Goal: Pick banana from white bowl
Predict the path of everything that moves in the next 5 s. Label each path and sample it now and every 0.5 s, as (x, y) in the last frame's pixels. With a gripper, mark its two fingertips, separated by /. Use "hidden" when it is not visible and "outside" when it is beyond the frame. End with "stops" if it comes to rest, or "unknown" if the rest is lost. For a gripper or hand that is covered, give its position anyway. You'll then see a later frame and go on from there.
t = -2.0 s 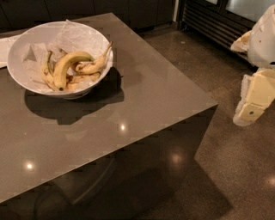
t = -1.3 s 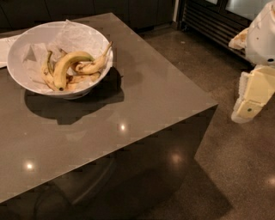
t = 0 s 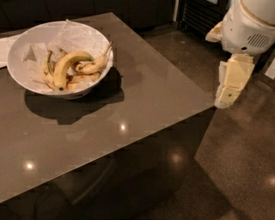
robot gripper: (207, 39)/(221, 106) (183, 30)/(201, 93) (156, 23)/(183, 81) (150, 19)/(178, 76) (134, 10)/(166, 67) (114, 8)/(150, 60) (108, 7)/(143, 58) (97, 7)/(134, 57) (64, 6)/(108, 52) (48, 16)/(85, 52) (44, 27)/(72, 55)

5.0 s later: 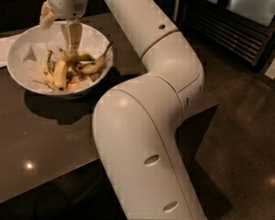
robot gripper: (44, 27)/(72, 55) (47, 33)/(71, 58) (51, 41)/(71, 61) (51, 46)/(72, 65) (53, 52)/(73, 69) (55, 57)/(74, 74) (58, 61)/(76, 79) (58, 62)/(75, 78) (60, 61)/(72, 72) (60, 60)/(72, 71) (61, 56)/(72, 66)

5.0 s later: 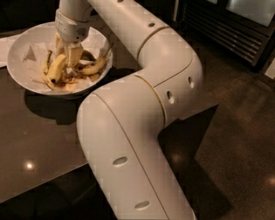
curved yellow banana: (68, 61) (67, 55) (68, 53) (64, 47) (60, 41) (60, 35) (60, 33) (59, 29) (59, 27) (64, 27) (68, 28)
robot gripper: (61, 56)/(72, 66) (61, 50)/(71, 60) (61, 49)/(71, 59) (56, 42)/(66, 52) (51, 37)/(61, 46) (50, 31)/(61, 41) (51, 30)/(61, 40) (49, 25)/(59, 35) (49, 23)/(59, 33) (56, 23)/(65, 33) (60, 24)/(69, 34)

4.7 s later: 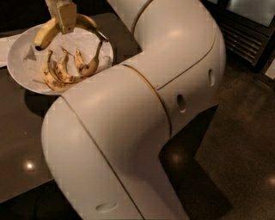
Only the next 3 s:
curved yellow banana: (66, 27) (69, 29) (72, 31) (78, 38) (85, 44) (91, 46) (102, 49)
robot gripper: (58, 23)/(67, 33) (61, 24)/(70, 34) (65, 26)/(73, 36) (73, 32)/(80, 43) (80, 39)/(87, 49) (86, 40)/(93, 51) (98, 43)/(104, 54)

